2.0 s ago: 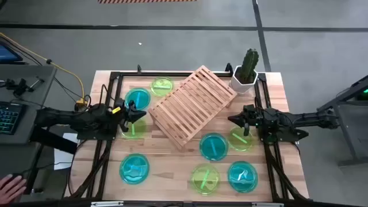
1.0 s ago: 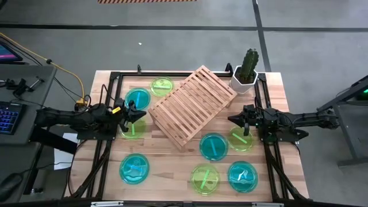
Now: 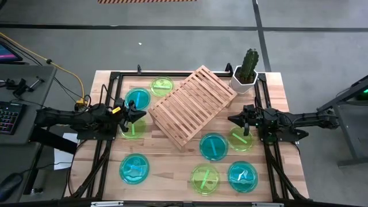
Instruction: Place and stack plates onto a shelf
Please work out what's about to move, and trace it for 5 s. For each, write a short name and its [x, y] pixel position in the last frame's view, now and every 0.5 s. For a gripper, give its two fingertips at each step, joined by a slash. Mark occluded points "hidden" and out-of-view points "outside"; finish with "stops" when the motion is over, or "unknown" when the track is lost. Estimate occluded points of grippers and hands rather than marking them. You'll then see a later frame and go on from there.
robot's right gripper: [228, 119]/[228, 119] [228, 119]/[228, 119] [228, 119]/[228, 119] [228, 119]/[228, 119] [228, 119]/[228, 119] [228, 119]/[228, 119] [228, 119]/[228, 119] [228, 119]/[228, 119] [231, 110]/[231, 110] [241, 129]/[241, 128] [248, 155]/[250, 152]

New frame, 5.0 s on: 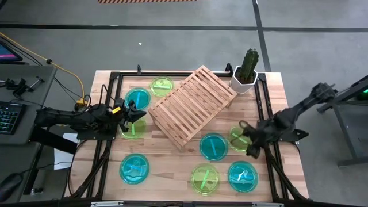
teal plate: [243, 177] [243, 177] [243, 177] [241, 178] [228, 144] [215, 110] [209, 92] stops
robot's right gripper: [248, 155]/[250, 152] [251, 164]/[254, 161] [249, 171]/[252, 167] [250, 170]/[250, 170] [251, 177]/[251, 177] [221, 120]/[221, 120] [224, 89]/[224, 89] [222, 85]/[222, 85] [228, 90]/[231, 88] [238, 121]/[240, 119] [232, 117]/[233, 114]

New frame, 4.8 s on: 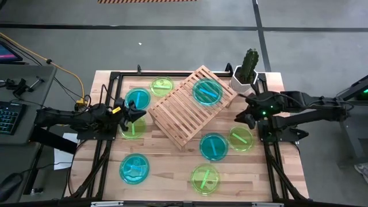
teal plate: [137, 99] [137, 99] [137, 99] [137, 99] [137, 99] [137, 99] [137, 99] [137, 99] [138, 98] [139, 96] [138, 80]
robot's left gripper: [146, 113]/[146, 113] [146, 106]/[146, 106] [145, 104]/[145, 104] [141, 93]/[141, 93] [140, 75]/[143, 76] [129, 91]/[135, 92] [124, 104]/[130, 103] [124, 104]/[129, 102] [125, 104]/[130, 101] [128, 101]/[128, 100] [125, 83]/[125, 83]
robot's right gripper: [235, 120]/[236, 117] [233, 125]/[234, 122] [230, 132]/[230, 132] [228, 121]/[228, 121] stops

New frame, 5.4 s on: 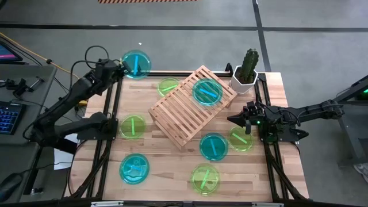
teal plate: [136, 64] [182, 76] [198, 85] [208, 91] [208, 93] [208, 92] [208, 91] [208, 89] [208, 87] stops
robot's left gripper: [123, 68]/[123, 68] [168, 75]/[168, 75] [196, 85]/[196, 85] [194, 85]/[194, 85] [193, 83]/[195, 84] [190, 68]/[193, 70] [169, 54]/[170, 56] [153, 63]/[153, 63] [152, 62]/[152, 62] [156, 69]/[156, 69] [159, 75]/[159, 75]
robot's right gripper: [227, 119]/[227, 119] [228, 116]/[228, 116] [228, 116]/[228, 116] [228, 116]/[228, 116] [228, 114]/[228, 114] [224, 111]/[224, 111] [208, 112]/[208, 112] [203, 107]/[203, 107] [202, 106]/[202, 106] [227, 135]/[227, 135] [248, 143]/[248, 143]

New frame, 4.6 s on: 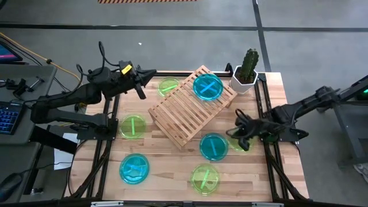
green plate: [240, 139] [240, 139] [240, 139] [240, 138] [240, 138] [238, 137] [237, 141] [235, 148] [226, 143] [203, 120] [186, 109]
teal plate: [213, 147] [213, 147] [213, 147] [213, 147] [213, 147] [212, 147] [209, 148] [206, 148] stops
robot's right gripper: [232, 137]/[232, 137] [249, 145]/[249, 145] [251, 153]/[255, 152] [250, 146]/[255, 145] [248, 142]/[253, 141] [248, 139]/[252, 139] [249, 140]/[249, 140] [247, 143]/[247, 143] [246, 143]/[246, 143] [216, 113]/[216, 113] [198, 107]/[198, 107]

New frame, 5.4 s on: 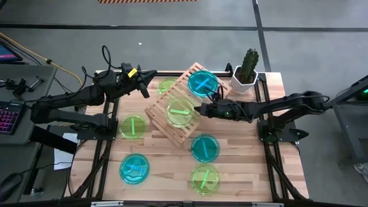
robot's left gripper: [156, 71]/[156, 71] [156, 71]/[156, 71] [156, 71]/[156, 71] [156, 71]/[157, 71] [157, 71]/[157, 71] [157, 72]/[157, 72] [159, 80]/[160, 82] [158, 121]/[156, 125] [146, 145]/[145, 151] [146, 154]/[143, 159] [144, 153]/[141, 158]
robot's right gripper: [195, 108]/[195, 108] [193, 101]/[194, 101] [191, 102]/[194, 102] [213, 99]/[216, 97] [226, 97]/[229, 94] [222, 99]/[225, 96] stops

